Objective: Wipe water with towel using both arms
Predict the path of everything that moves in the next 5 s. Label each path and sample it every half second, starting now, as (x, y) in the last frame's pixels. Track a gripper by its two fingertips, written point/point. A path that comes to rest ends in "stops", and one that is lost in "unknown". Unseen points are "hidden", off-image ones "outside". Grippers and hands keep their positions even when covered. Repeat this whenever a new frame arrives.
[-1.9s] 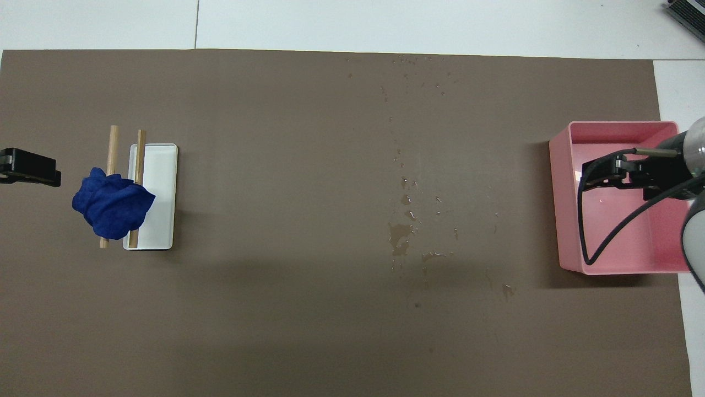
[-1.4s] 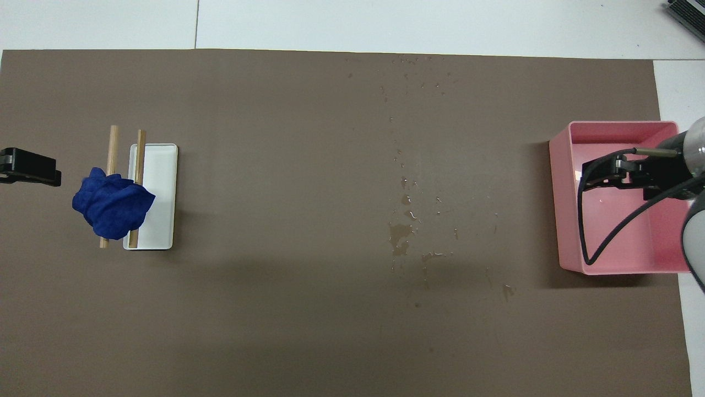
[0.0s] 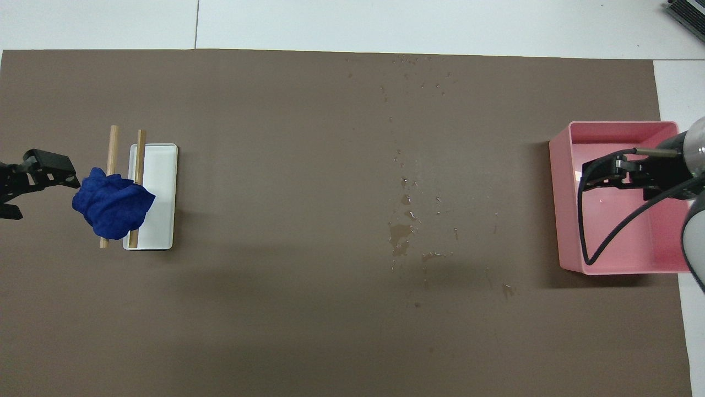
blue towel: (112, 204) (112, 204) (112, 204) (114, 205) (121, 207) (126, 205) (128, 195) (131, 176) (193, 174) (278, 181) (329, 199)
robot's left gripper: (71, 183)/(17, 212) (78, 195)/(40, 234) (87, 188)/(65, 232) (96, 180)/(80, 224) (115, 179)/(98, 220) (115, 188)/(108, 205) (114, 182)/(110, 196) (116, 165)/(113, 179) (178, 165)/(179, 180) (265, 174)/(269, 189) (313, 196)/(317, 211)
robot's right gripper: (644, 193)/(584, 185) (644, 193)/(584, 185) (644, 193)/(584, 185) (644, 193)/(584, 185) (644, 194)/(584, 185) (644, 194)/(584, 185) (644, 191)/(584, 181) (594, 199)/(544, 171) (482, 203)/(457, 148) (390, 208)/(385, 146) (351, 219)/(350, 159)

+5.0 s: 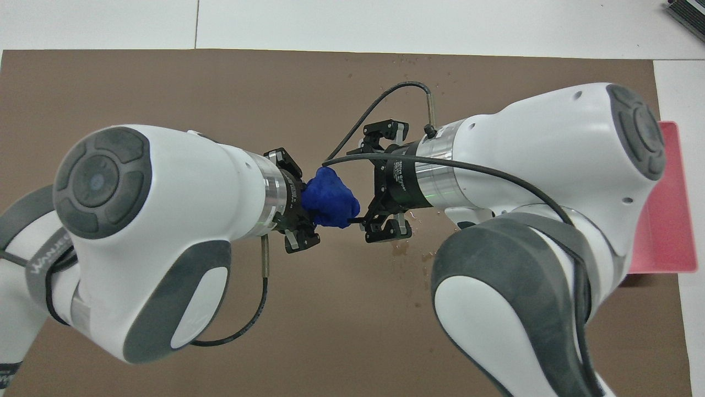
blue towel: (328, 198) (346, 203) (349, 189) (349, 190) (355, 189) (379, 162) (399, 135) (399, 128) (397, 139) (399, 158) (400, 196)
robot's left gripper: (312, 195)/(315, 210) (331, 201)/(336, 217) (335, 186)/(341, 202) (335, 183)/(341, 198) (331, 171)/(344, 206) (286, 147)/(301, 206) (171, 129)/(180, 187) (82, 139)/(76, 196) (53, 148)/(30, 201) (50, 154)/(10, 195) (38, 175)/outside
robot's right gripper: (352, 218)/(351, 159) (348, 217)/(347, 160) (347, 217)/(345, 164) (347, 195)/(346, 180) (354, 181)/(354, 181) (397, 146)/(397, 146) (408, 116)/(408, 116) (408, 111)/(408, 111) (403, 125)/(403, 125) (405, 148)/(405, 148) (405, 186)/(405, 186)

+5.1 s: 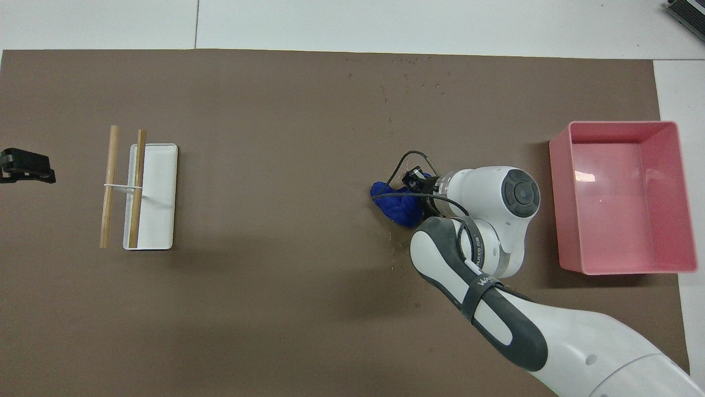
blue towel: (400, 205) (415, 248) (421, 282) (438, 277) (471, 249) (549, 213) (626, 202) (632, 226) (616, 236) (602, 233) (600, 233)
robot's left gripper: (48, 177)/outside (69, 182)/(12, 189) (70, 183)/(14, 190) (78, 181)/(22, 187) (77, 180)/(21, 184) (76, 176)/(20, 179) (75, 175)/(19, 178) (76, 173)/(19, 176) (64, 178)/(5, 180) (55, 179)/outside (59, 181)/outside
robot's right gripper: (409, 196)/(409, 196) (420, 240)/(420, 240) (425, 273)/(425, 273) (443, 266)/(443, 266) (467, 235)/(467, 235) (539, 198)/(539, 198) (624, 187)/(624, 187) (634, 215)/(634, 215) (614, 229)/(613, 229) (640, 216)/(609, 207) (623, 191)/(576, 187)

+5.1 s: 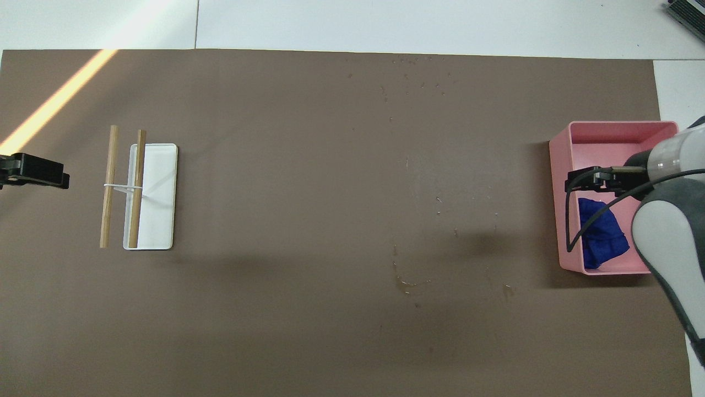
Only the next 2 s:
robot's right gripper: (615, 191)/(568, 187) (591, 191)/(537, 183) (642, 188)/(581, 176) (654, 195)/(593, 182) (649, 197)/(589, 184)

